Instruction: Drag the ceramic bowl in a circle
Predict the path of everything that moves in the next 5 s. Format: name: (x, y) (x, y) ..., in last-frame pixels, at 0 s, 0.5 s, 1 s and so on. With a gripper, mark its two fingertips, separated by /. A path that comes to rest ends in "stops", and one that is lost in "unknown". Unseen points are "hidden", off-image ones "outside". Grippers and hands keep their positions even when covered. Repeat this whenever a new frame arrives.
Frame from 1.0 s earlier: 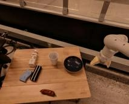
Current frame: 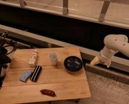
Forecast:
black ceramic bowl: (73, 64) (73, 64) (73, 64) (73, 64) (73, 64) (73, 64) (73, 64) (73, 64) (73, 64) (72, 65) (70, 66)
robot's right gripper: (91, 65)/(106, 66) (91, 65)/(106, 66) (91, 65)/(106, 66) (87, 64)/(101, 64) (83, 64)/(97, 63) (80, 63)/(94, 62) (78, 64)/(92, 62) (77, 64)/(90, 62) (77, 62)/(90, 61) (76, 61)/(89, 62) (75, 65)/(87, 65)

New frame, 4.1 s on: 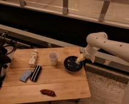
black ceramic bowl: (73, 64) (71, 65) (69, 66) (67, 67) (66, 68) (64, 69) (62, 70) (60, 71) (58, 72) (56, 73) (54, 73)
robot's right gripper: (78, 61)/(91, 61) (75, 62)/(88, 63) (74, 65)/(87, 66) (73, 65)/(86, 65) (73, 66)/(85, 66) (75, 67)/(84, 67) (78, 67)/(80, 67) (75, 69)/(76, 69) (70, 71)/(72, 71) (67, 71)/(69, 70) (62, 69)/(64, 68)

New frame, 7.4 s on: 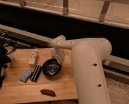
black ceramic bowl: (52, 68) (53, 67) (54, 66) (55, 65) (56, 64) (57, 64) (58, 64) stops
clear plastic cup: (54, 55) (55, 53) (56, 52) (57, 50) (57, 49) stops
robot's right gripper: (60, 64)/(61, 64) (66, 58)/(67, 58) (72, 58)/(74, 58) (69, 60)/(70, 60) (66, 61)/(68, 60) (61, 61)/(71, 59) (60, 61)/(70, 59) (72, 63)/(75, 63) (71, 64)/(81, 63) (65, 62)/(76, 60) (62, 63)/(73, 61)

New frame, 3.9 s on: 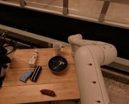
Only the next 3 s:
robot's right gripper: (72, 64)/(80, 64) (65, 62)/(77, 61) (62, 62)/(73, 61) (61, 65)/(74, 63) (61, 64)/(73, 62) (62, 64)/(71, 63) (62, 64)/(71, 63)

